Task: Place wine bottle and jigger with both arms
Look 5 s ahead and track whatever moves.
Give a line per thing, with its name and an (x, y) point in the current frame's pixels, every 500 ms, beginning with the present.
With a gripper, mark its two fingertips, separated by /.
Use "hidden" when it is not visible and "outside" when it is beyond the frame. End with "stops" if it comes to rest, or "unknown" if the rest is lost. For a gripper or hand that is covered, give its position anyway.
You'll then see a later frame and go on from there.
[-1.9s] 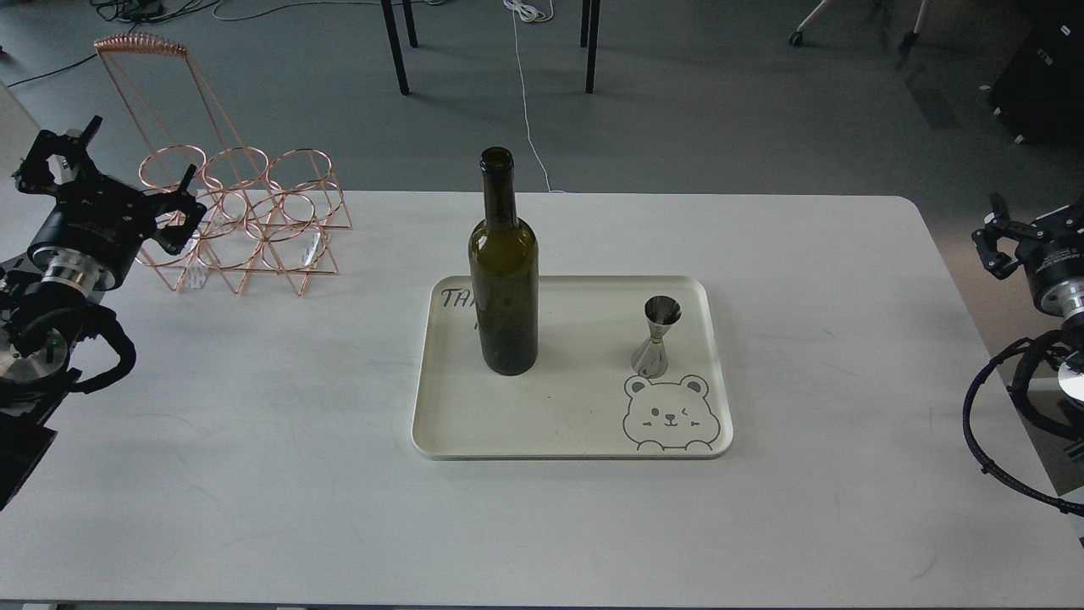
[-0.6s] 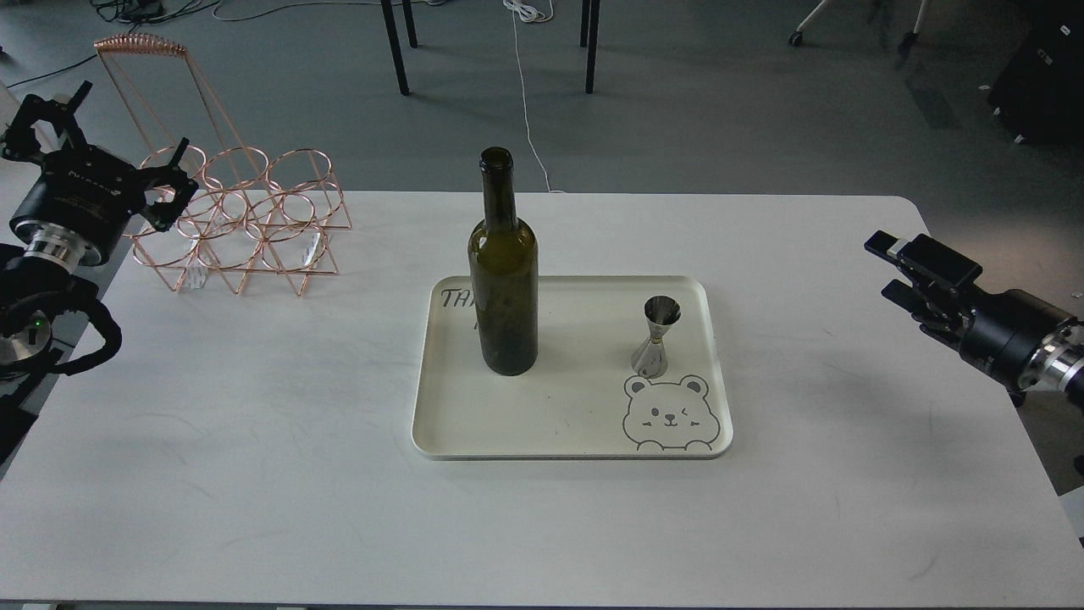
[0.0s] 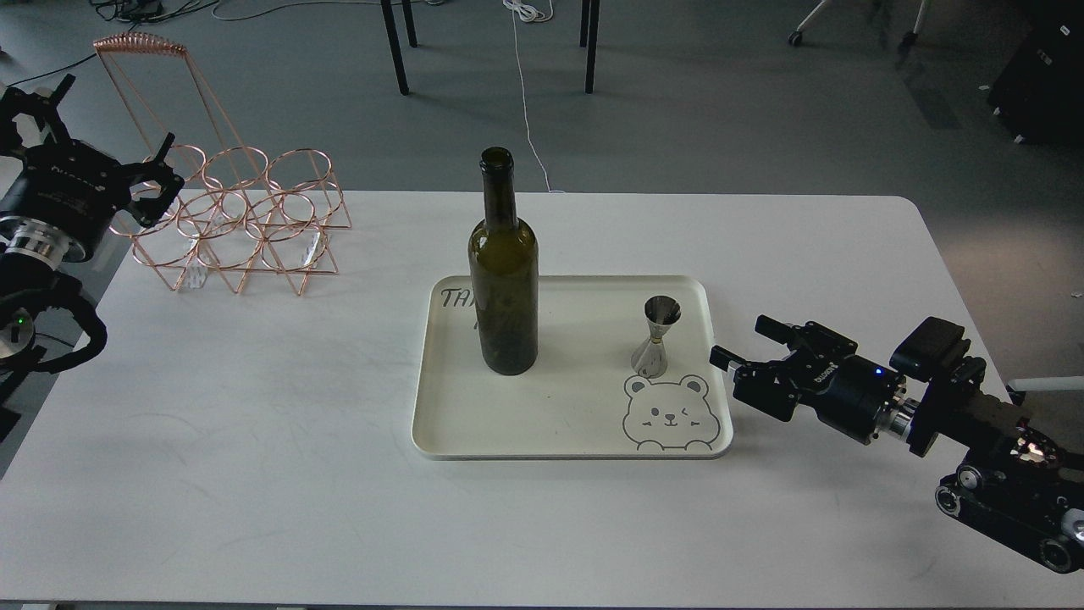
steel jigger: (655, 337) (655, 337) (655, 337) (650, 341) (699, 331) (817, 315) (849, 343) (867, 353) (879, 356) (887, 358) (887, 358)
robot's left gripper: (66, 81)/(160, 130) (63, 84)/(156, 134) (54, 82)/(149, 131) (54, 82)/(149, 131) (41, 75)/(138, 125) (44, 74)/(140, 124) (58, 67)/(153, 120) (58, 60)/(154, 113) (39, 47)/(139, 103) (13, 21)/(118, 82) outside/(140, 97)
robot's right gripper: (703, 356)/(743, 327) (647, 348)/(676, 322) (633, 350)/(650, 333) (634, 338)/(638, 334) (693, 301)/(695, 299) (797, 280)/(799, 280) (837, 314)/(845, 313) (837, 315)/(862, 310) (867, 314)/(908, 305) (905, 323)/(960, 312) (1019, 202)/(1070, 222)

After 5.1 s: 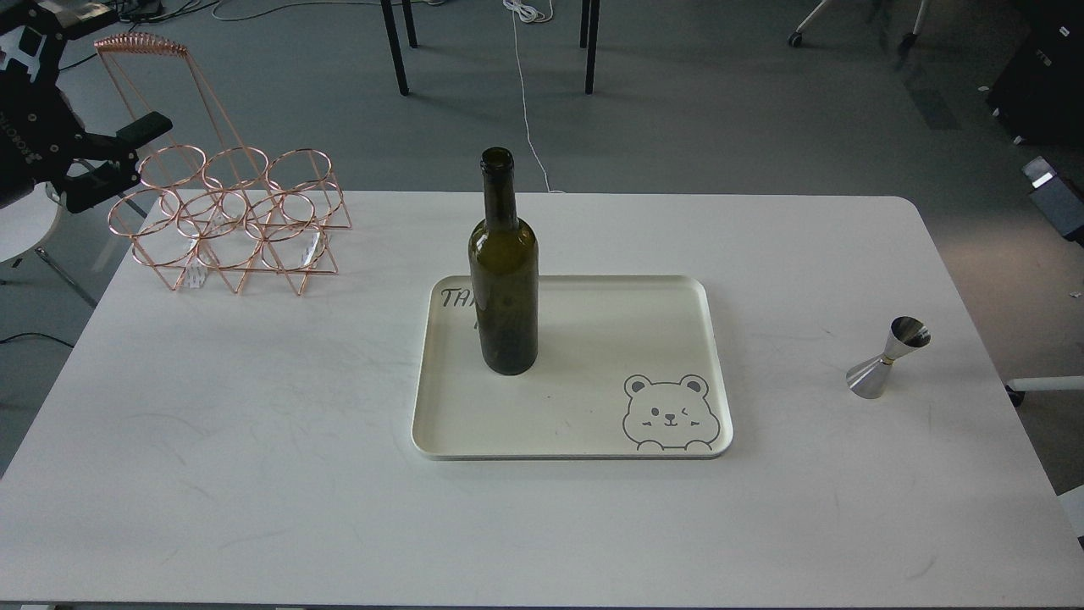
dark green wine bottle: (505, 276) (505, 276) (505, 276) (505, 276) (505, 276) (503, 270) (409, 164) (233, 100) (237, 131) (257, 167) (268, 186)
robot's left gripper: (112, 14)/(164, 114) (336, 114)/(290, 126) (503, 199)/(451, 156) (541, 232)/(492, 192) (520, 201)/(493, 181) (515, 177)/(503, 169) (359, 17)/(346, 12) outside (195, 8)/(184, 5) (223, 70)/(201, 66) (257, 87)/(194, 79)
robot's right gripper: (1031, 161)/(1075, 190) (1045, 60)/(1014, 126) outside/(1047, 76) outside/(1052, 56) outside/(1051, 54) outside/(1049, 54) outside/(1063, 48) outside/(1054, 36) outside/(1064, 34) stops

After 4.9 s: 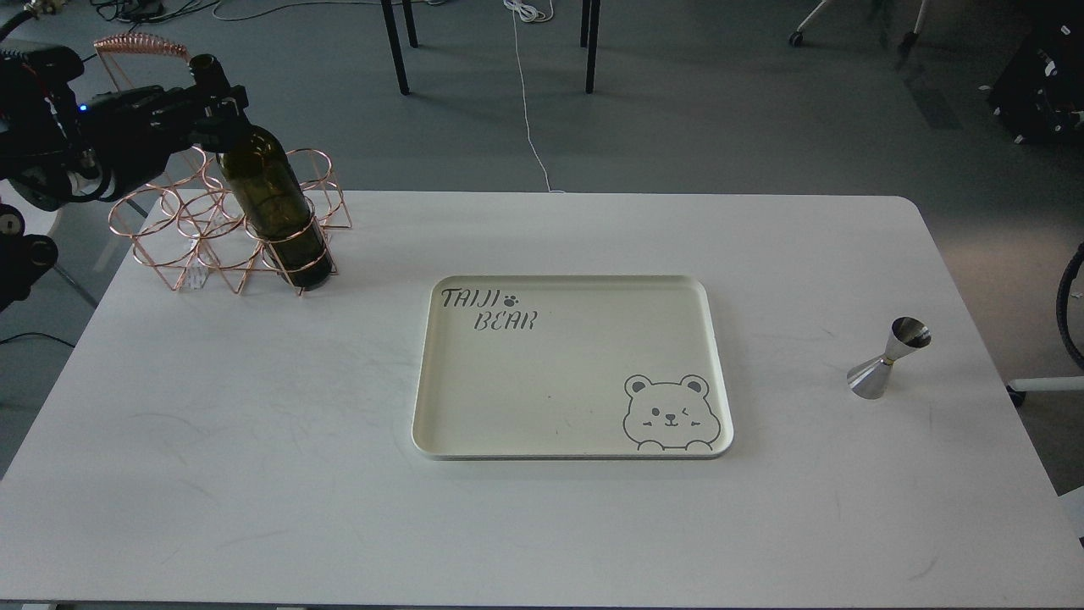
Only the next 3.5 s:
robot's left gripper: (257, 91)/(196, 82) (247, 75)/(212, 72) (235, 78)/(222, 77) (254, 82)/(193, 77) outside outside/(24, 32) outside/(91, 108) outside/(89, 117)
robot's right gripper: outside/(1058, 31) outside/(1059, 32) outside/(1058, 32) outside/(1059, 31) outside/(1065, 31) outside/(1082, 41) outside/(1053, 129) outside/(1020, 131)

